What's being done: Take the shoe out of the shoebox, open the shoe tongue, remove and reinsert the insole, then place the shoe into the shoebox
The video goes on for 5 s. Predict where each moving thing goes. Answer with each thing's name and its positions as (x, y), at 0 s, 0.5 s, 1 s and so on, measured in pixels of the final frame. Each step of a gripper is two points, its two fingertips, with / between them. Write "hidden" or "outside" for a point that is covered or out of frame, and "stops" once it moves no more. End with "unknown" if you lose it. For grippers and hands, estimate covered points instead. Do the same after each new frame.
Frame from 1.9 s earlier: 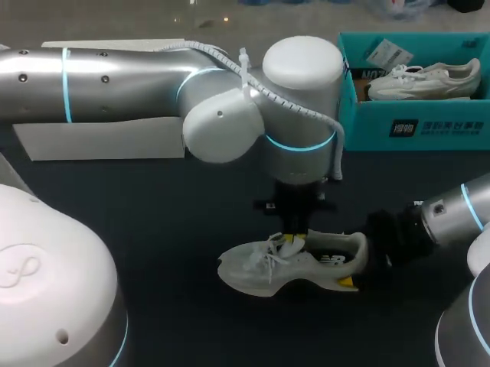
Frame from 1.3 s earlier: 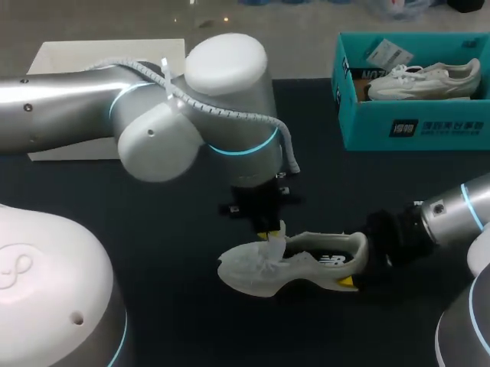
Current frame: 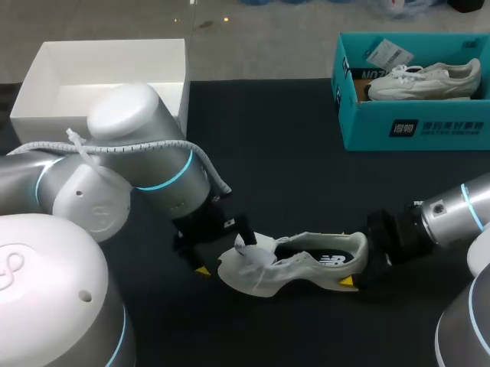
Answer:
robot's left gripper: (211, 270)/(250, 253) (210, 243)/(250, 238) (225, 213)/(259, 223) (240, 200)/(260, 225) (273, 188)/(279, 212) (289, 209)/(290, 210) (302, 210)/(302, 211) (313, 233)/(313, 233) (318, 233)/(318, 234) (335, 254)/(335, 255) (328, 252)/(328, 252)

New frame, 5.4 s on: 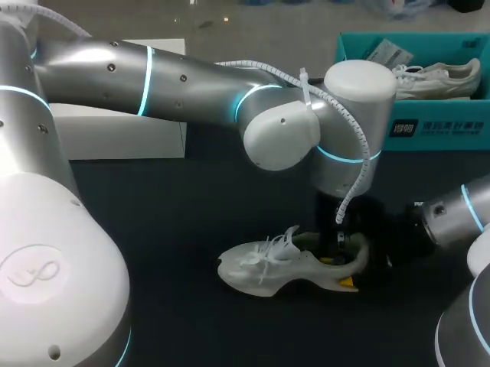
blue and black insole: (300, 261) (300, 261) hidden hidden hidden (302, 256) (308, 251) (315, 252) (319, 252) (322, 250) (324, 248)
robot's left gripper: (324, 262)/(324, 262) (312, 273)/(313, 279) (310, 265)/(310, 277) (308, 269)/(308, 271) (305, 269)/(306, 271) (303, 263)/(303, 264) (311, 252)/(311, 254) (313, 248)/(314, 253) (314, 245)/(317, 262) (318, 244)/(321, 261) (324, 250)/(325, 252)

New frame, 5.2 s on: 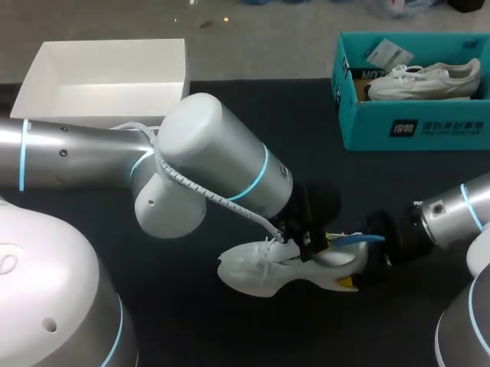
blue and black insole: (325, 248) (324, 247) (329, 248) (329, 249) (331, 248) (341, 239) (348, 213) (358, 194) (365, 190) (366, 186) (345, 179)
robot's left gripper: (328, 247)/(329, 248) (327, 245)/(328, 247) (325, 235)/(329, 258) (319, 230)/(326, 268) (318, 249)/(320, 258) (333, 243)/(333, 245) (338, 212)/(339, 214) (344, 198)/(345, 200) (350, 195)/(351, 197) (357, 193)/(357, 194) (331, 176)/(331, 177)

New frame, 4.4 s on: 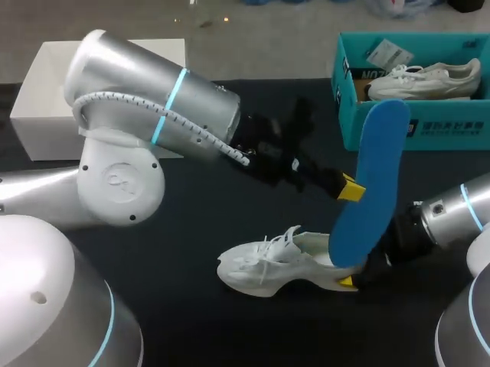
blue and black insole: (370, 187) (349, 183) (327, 165) (322, 161) (318, 158) stops
robot's left gripper: (359, 193)/(360, 194) (336, 185)/(336, 185) (312, 170)/(311, 171) (302, 165)/(302, 166) stops
robot's right gripper: (339, 283)/(335, 251) (339, 283)/(335, 251) (339, 283)/(335, 251) (339, 283)/(335, 251) (339, 283)/(335, 251) (339, 283)/(335, 251) (342, 285)/(337, 250) (352, 281)/(346, 245) (354, 273)/(353, 238) (356, 276)/(358, 239) (351, 268)/(350, 229)

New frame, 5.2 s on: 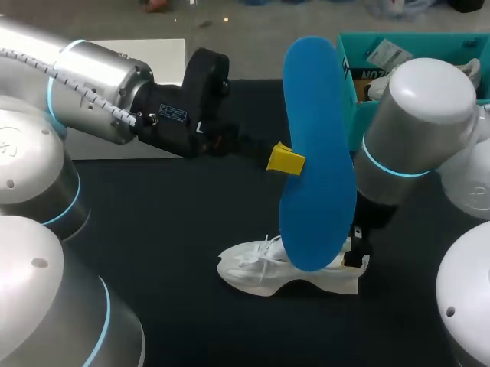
white sneaker: (292, 265) (292, 265) (292, 265) (292, 265) (292, 265) (292, 265) (292, 265) (292, 267) (291, 269) (287, 257) (286, 241)
robot's right gripper: (347, 264)/(346, 225) (348, 267)/(345, 228) (347, 268)/(344, 230) (347, 268)/(344, 229) (349, 265)/(346, 227) (335, 253)/(331, 216) (318, 249)/(317, 231) (318, 250)/(317, 248) (317, 251)/(317, 250) (315, 248)/(316, 246) (314, 243)/(315, 242)

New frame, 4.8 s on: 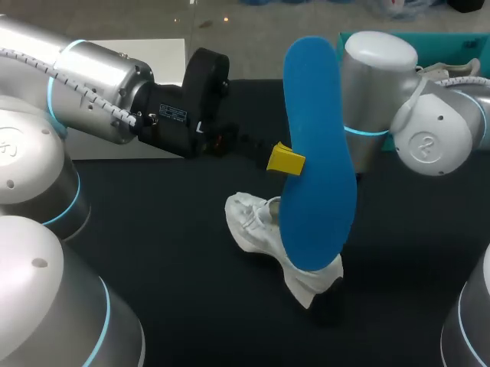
white sneaker: (285, 245) (288, 235) (291, 227) (290, 225) (289, 223) stops
robot's right gripper: (311, 244)/(312, 243) (313, 245)/(315, 244) (312, 237)/(314, 237) (311, 242)/(313, 242) (302, 238)/(304, 238) (299, 236)/(303, 236) (292, 221)/(322, 225) (308, 197)/(342, 197) (312, 193)/(347, 194) (325, 157)/(350, 176) (339, 116)/(346, 154)

